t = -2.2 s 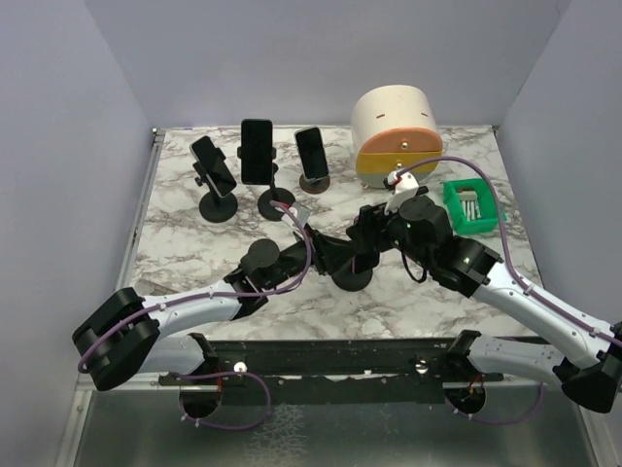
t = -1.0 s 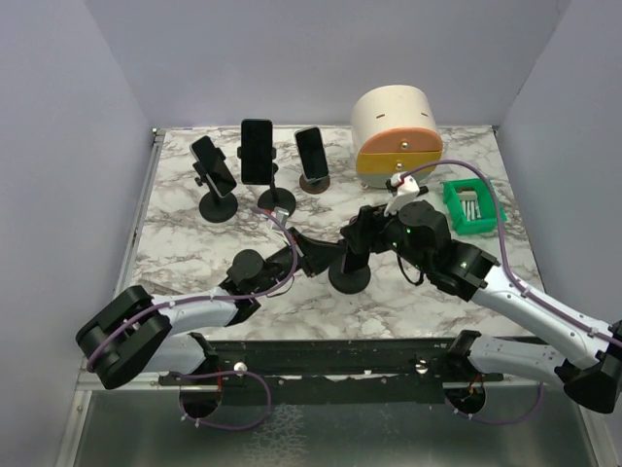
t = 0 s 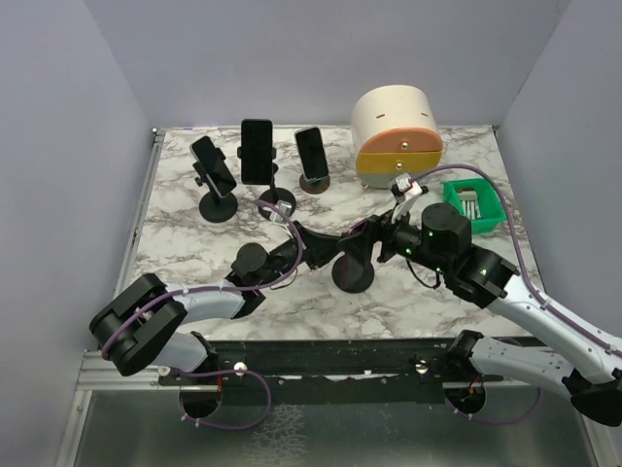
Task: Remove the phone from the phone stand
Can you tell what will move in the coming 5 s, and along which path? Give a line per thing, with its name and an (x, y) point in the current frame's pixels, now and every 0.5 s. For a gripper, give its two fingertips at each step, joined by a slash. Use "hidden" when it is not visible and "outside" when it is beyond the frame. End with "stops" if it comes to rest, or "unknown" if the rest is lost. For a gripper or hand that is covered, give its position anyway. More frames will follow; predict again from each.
phone with purple edges: (358, 245) (356, 239) (356, 231) (352, 223) (350, 222) (349, 220) (346, 219) (345, 218) (335, 219) (311, 238) (295, 273)
robot's left gripper: (346, 238)/(348, 239) (333, 234)/(345, 241) (302, 214)/(323, 234) (318, 214)/(338, 236) (328, 220)/(343, 238) (339, 229)/(344, 236) (343, 232)/(346, 235) (342, 230)/(342, 230) (335, 228)/(335, 228) (304, 246)/(304, 246) (292, 290)/(292, 290)
robot's right gripper: (339, 242)/(360, 229) (343, 226)/(361, 210) (348, 213)/(368, 202) (342, 205)/(363, 199) (343, 200)/(365, 197) (343, 197)/(366, 196) (339, 200)/(362, 200) (338, 199)/(362, 200) (331, 202)/(360, 200) (358, 215)/(382, 200) (360, 239)/(384, 221)

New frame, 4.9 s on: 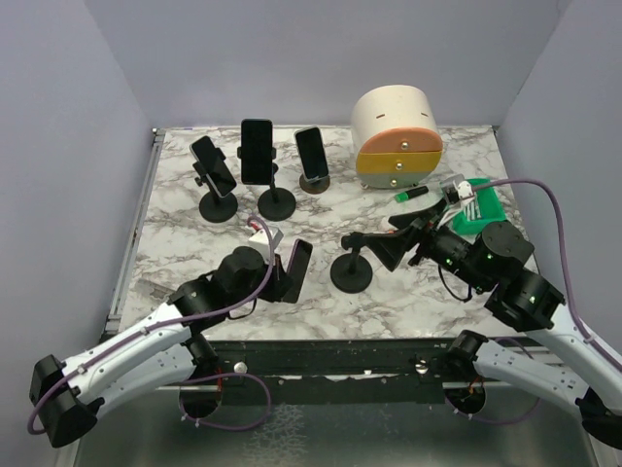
phone with purple edges: (296, 271) (289, 277) (289, 280) (289, 281) (288, 284) (288, 284) (288, 284) (288, 284) (284, 286) (273, 291) (271, 292)
robot's left gripper: (294, 281)/(294, 281) (285, 289)/(285, 289) (290, 288)/(290, 288) (283, 290)/(288, 289) (274, 291)/(285, 287) (266, 288)/(282, 283) (282, 272)/(305, 269) (278, 275)/(306, 274) (270, 280)/(296, 277) (256, 283)/(283, 282) (278, 244)/(311, 247)
robot's right gripper: (363, 236)/(387, 218) (354, 248)/(378, 230) (351, 253)/(373, 236) (353, 254)/(374, 237) (355, 255)/(376, 238) (357, 253)/(380, 237) (361, 249)/(387, 235) (367, 248)/(395, 236) stops

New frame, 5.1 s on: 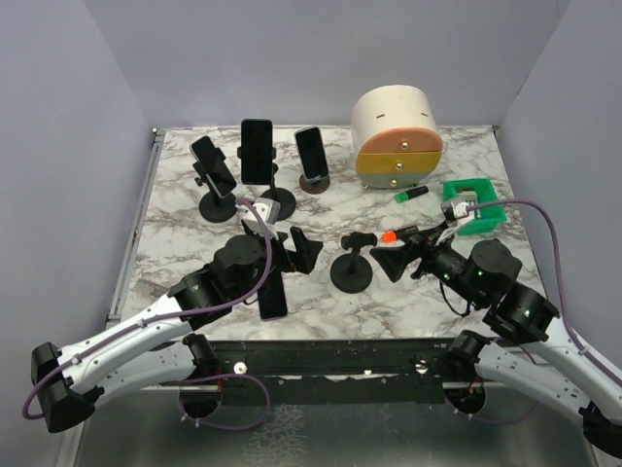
black round-base phone stand: (353, 263) (353, 263) (353, 263) (336, 261) hidden hidden (179, 239) (169, 218) (175, 205) stops
robot's left gripper: (290, 235)/(322, 243) (344, 233)/(368, 249) (354, 234)/(364, 241) (348, 238)/(352, 240) (268, 220)/(274, 221) (202, 215)/(208, 213) (168, 204)/(173, 200) (145, 187)/(149, 182) (154, 181)/(158, 176) (147, 183)/(161, 166) (135, 165)/(161, 138)
robot's right gripper: (372, 248)/(399, 234) (375, 248)/(400, 232) (376, 248)/(401, 232) (376, 248)/(402, 232) (374, 248)/(400, 232) (367, 249)/(391, 232) stops

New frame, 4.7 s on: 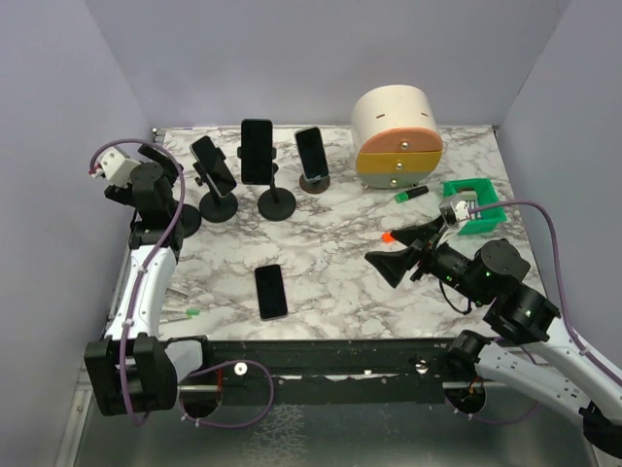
large black phone: (257, 152) (257, 152) (257, 152) (257, 152) (257, 152) (257, 152) (258, 152) (259, 153) (263, 153) (279, 167) (304, 191)
black round-base phone stand: (269, 184) (269, 184) (269, 184) (269, 184) (269, 184) (269, 184) (270, 185) (270, 185) (271, 185) (284, 199) (306, 223)
robot's left gripper: (138, 180)/(159, 155) (172, 143)/(199, 126) (225, 138)/(245, 131) (236, 127)/(253, 122) (244, 130)/(255, 126) (256, 130)/(262, 128) (259, 125)/(261, 124) (264, 127)/(265, 127) (268, 127)/(268, 127) (278, 118)/(278, 118) (317, 164)/(317, 164)
robot's right gripper: (366, 253)/(389, 232) (366, 253)/(389, 232) (366, 253)/(389, 233) (364, 254)/(386, 234) (362, 253)/(385, 231) (364, 253)/(387, 230) (365, 253)/(388, 230) (366, 253)/(389, 230) (366, 253)/(389, 230) (368, 251)/(391, 227) (380, 242)/(406, 218)

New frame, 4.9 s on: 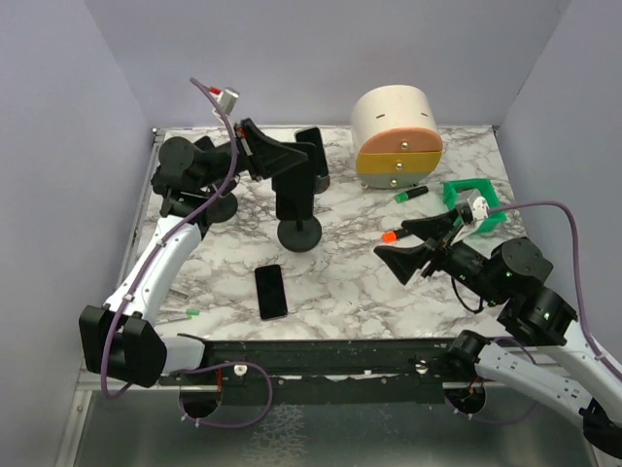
large black phone: (294, 182) (340, 220) (363, 232) (369, 230) (370, 227) stops
black round-base phone stand: (297, 214) (337, 255) (351, 264) (354, 259) (359, 254) stops
robot's left gripper: (306, 152)/(306, 152) (351, 189)/(351, 189) (378, 207)/(378, 207) (380, 204)/(380, 204) (383, 201)/(383, 201) (377, 194)/(377, 194) (373, 192)/(380, 196) (360, 188)/(375, 197) (301, 168)/(327, 176) (289, 190)/(320, 200) (290, 191)/(320, 205)
robot's right gripper: (375, 246)/(400, 222) (397, 235)/(427, 214) (399, 234)/(430, 219) (397, 235)/(429, 220) (397, 235)/(429, 220) (397, 235)/(428, 220) (395, 235)/(427, 220) (387, 236)/(419, 221) (386, 203)/(423, 197) (373, 205)/(413, 198) (361, 207)/(401, 198)

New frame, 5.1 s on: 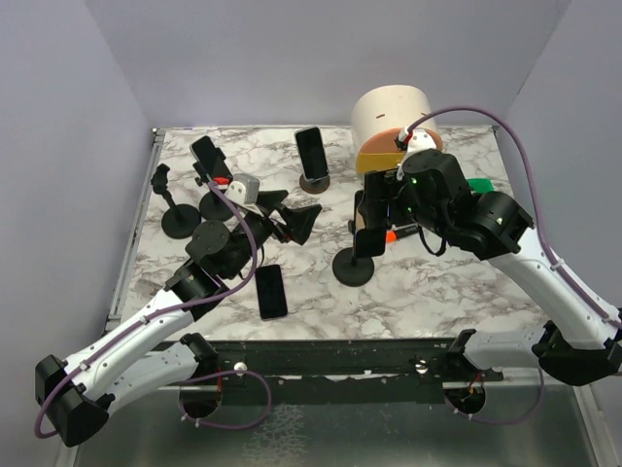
robot's left gripper: (290, 192)/(320, 205) (292, 195)/(321, 209) (292, 195)/(321, 209) (293, 195)/(322, 209) (297, 197)/(325, 214) (323, 223)/(341, 243) (352, 242)/(364, 264) (358, 247)/(362, 252) (359, 245)/(361, 246) (355, 239)/(363, 246) (343, 237)/(359, 253)
robot's right gripper: (361, 207)/(400, 199) (350, 206)/(390, 197) (348, 205)/(386, 197) (348, 205)/(386, 197) (351, 208)/(383, 202) (354, 208)/(385, 202) (352, 207)/(383, 200) (353, 207)/(383, 200) (351, 207)/(387, 200) (357, 209)/(395, 202) (355, 201)/(393, 196)

